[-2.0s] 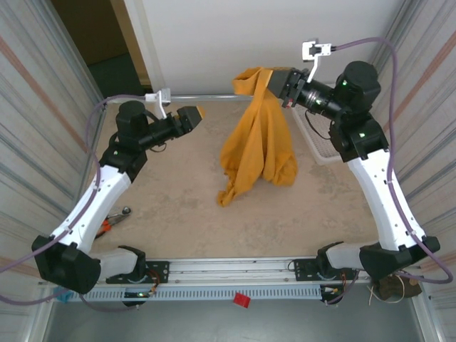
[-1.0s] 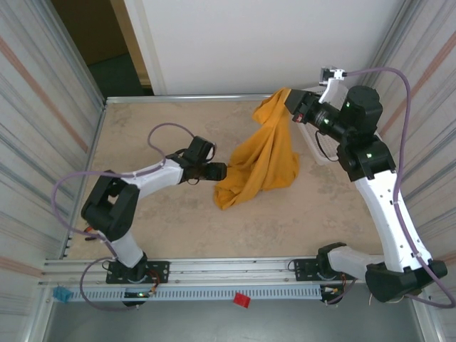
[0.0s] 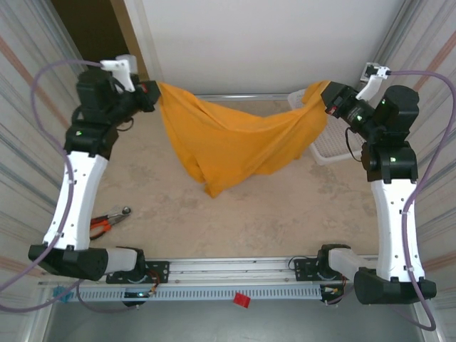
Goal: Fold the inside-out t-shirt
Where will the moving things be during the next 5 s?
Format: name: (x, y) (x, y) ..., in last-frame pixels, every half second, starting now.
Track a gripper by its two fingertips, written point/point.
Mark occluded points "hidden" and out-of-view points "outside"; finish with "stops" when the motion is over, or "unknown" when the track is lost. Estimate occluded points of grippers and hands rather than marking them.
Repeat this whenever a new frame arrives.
orange t-shirt: (234, 138) (214, 131) (220, 152) (230, 172) (230, 172) (231, 171) (229, 157) (223, 124) (232, 132) (228, 160) (220, 162)
robot's left gripper: (159, 85)/(160, 85) (127, 50)/(127, 50) (151, 82)/(151, 82) (178, 123)/(186, 119) (171, 167)/(183, 162) (174, 167)/(184, 164) (170, 142)/(170, 142) (110, 49)/(110, 48) (85, 51)/(85, 51) (148, 102)/(148, 102) (144, 95)/(157, 88)
robot's right gripper: (325, 84)/(325, 84) (330, 78)/(330, 78) (306, 136)/(306, 136) (302, 148)/(302, 148) (302, 148)/(302, 148) (302, 145)/(302, 145) (308, 125)/(308, 125) (370, 57)/(370, 57) (402, 35)/(402, 35) (279, 72)/(279, 72) (253, 77)/(266, 85)

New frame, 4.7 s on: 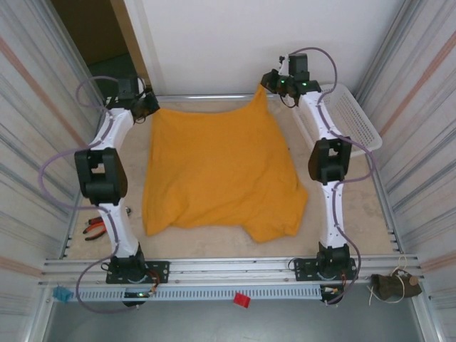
orange t-shirt: (221, 170) (219, 157) (218, 145) (217, 140) (221, 145) (228, 152) stops
robot's left gripper: (154, 104)/(154, 104) (138, 101)/(152, 93) (141, 169)/(154, 159) (143, 169)/(152, 163) (149, 171)/(149, 171) (152, 173)/(154, 171) (160, 197)/(172, 191) (168, 192)/(172, 191) (149, 177)/(149, 177) (145, 184)/(145, 184) (144, 182)/(144, 182)
robot's right gripper: (262, 81)/(262, 81) (260, 85)/(273, 93) (254, 174)/(269, 178) (248, 193)/(260, 195) (266, 188)/(266, 188) (280, 182)/(281, 182) (282, 186)/(297, 191) (288, 189)/(304, 196) (293, 190)/(309, 198) (294, 205)/(301, 209) (294, 206)/(303, 210)

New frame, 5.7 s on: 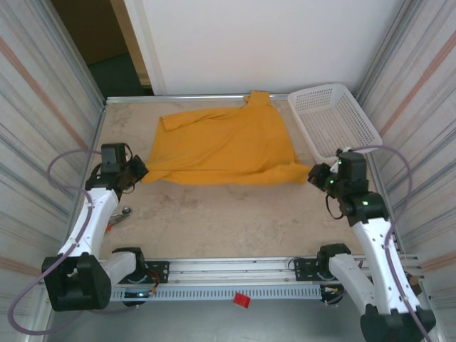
orange t-shirt: (228, 147) (230, 150) (229, 158) (229, 158) (229, 155) (229, 152) (228, 156) (228, 159) stops
robot's left gripper: (141, 169)/(142, 169) (142, 170)/(149, 164) (151, 203)/(162, 195) (150, 209)/(160, 202) (154, 194)/(154, 194) (134, 173)/(134, 173) (147, 169)/(148, 169) (152, 177)/(160, 171) (149, 189)/(158, 182) (154, 181)/(160, 176) (155, 186)/(160, 182)
robot's right gripper: (312, 171)/(312, 171) (317, 185)/(317, 185) (312, 210)/(312, 210) (312, 210)/(312, 210) (315, 204)/(315, 204) (323, 195)/(323, 195) (320, 189)/(320, 189) (316, 192)/(316, 192) stops

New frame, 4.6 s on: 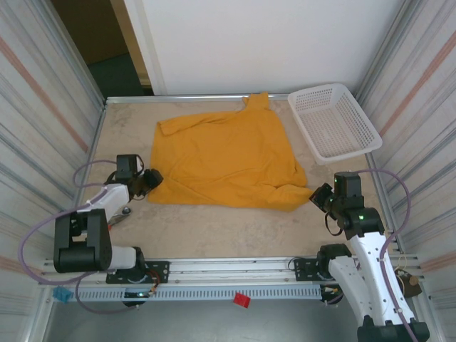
orange t-shirt: (228, 160) (228, 160) (228, 160) (222, 144) (216, 128) (210, 111) (160, 129) (131, 163) (180, 141) (235, 146) (232, 157)
robot's left gripper: (155, 182)/(160, 178) (154, 187)/(160, 182) (158, 186)/(158, 186) (135, 143)/(135, 143) (132, 143)/(132, 143) (108, 56)/(108, 56) (59, 48)/(59, 48) (113, 70)/(113, 70) (197, 35)/(197, 35) (178, 86)/(178, 86) (158, 123)/(158, 123)
robot's right gripper: (316, 194)/(316, 194) (316, 194)/(316, 194) (316, 194)/(316, 194) (326, 158)/(326, 158) (332, 149)/(332, 149) (342, 63)/(342, 63) (420, 48)/(420, 48) (310, 128)/(310, 128) (287, 165)/(291, 167) (278, 169)/(290, 175) (268, 195)/(280, 200)

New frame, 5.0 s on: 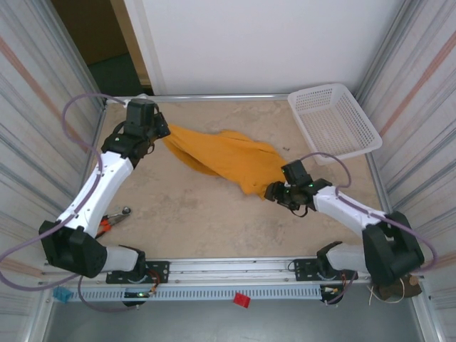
orange t-shirt: (232, 157) (229, 155) (229, 155) (229, 155) (229, 152) (225, 134) (229, 120) (225, 127) (226, 90) (231, 88) (235, 154)
robot's left gripper: (158, 123)/(158, 123) (153, 124)/(153, 123) (153, 123)/(153, 123) (152, 123)/(152, 123) (152, 124)/(152, 124) (137, 102)/(137, 102) (108, 62)/(108, 62) (107, 41)/(108, 41) (120, 11)/(120, 11) (136, 93)/(136, 93) (146, 179)/(146, 179)
robot's right gripper: (268, 195)/(280, 200) (262, 199)/(271, 201) (259, 190)/(268, 192) (259, 193)/(268, 194) (263, 192)/(264, 192) (304, 123)/(304, 123) (352, 90)/(352, 90) (338, 56)/(338, 56) (325, 11)/(325, 11) (315, 95)/(315, 95) (292, 197)/(292, 197)

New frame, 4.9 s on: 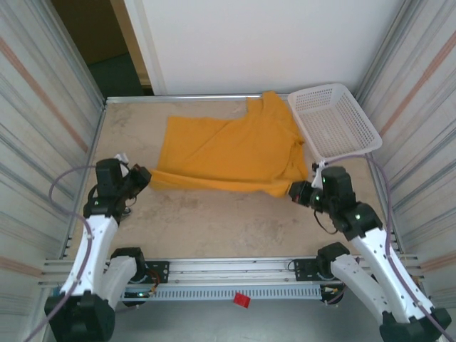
orange t-shirt: (237, 150) (229, 171) (229, 172) (229, 171) (229, 169) (229, 168) (232, 168) stops
robot's left gripper: (148, 172)/(149, 172) (144, 196)/(144, 196) (146, 196)/(146, 196) (148, 188)/(148, 187) (138, 176)/(150, 167) (146, 190)/(157, 180) (152, 196)/(163, 186) (152, 197)/(164, 188) (150, 198)/(162, 188) (159, 215)/(169, 206) (165, 204)/(165, 204)
robot's right gripper: (290, 187)/(290, 187) (297, 213)/(297, 213) (293, 208)/(293, 208) (278, 183)/(278, 183) (282, 165)/(292, 170) (270, 180)/(283, 183) (278, 176)/(278, 176) (281, 148)/(293, 152) (295, 177)/(310, 183) (303, 194)/(315, 201) (306, 200)/(306, 200)

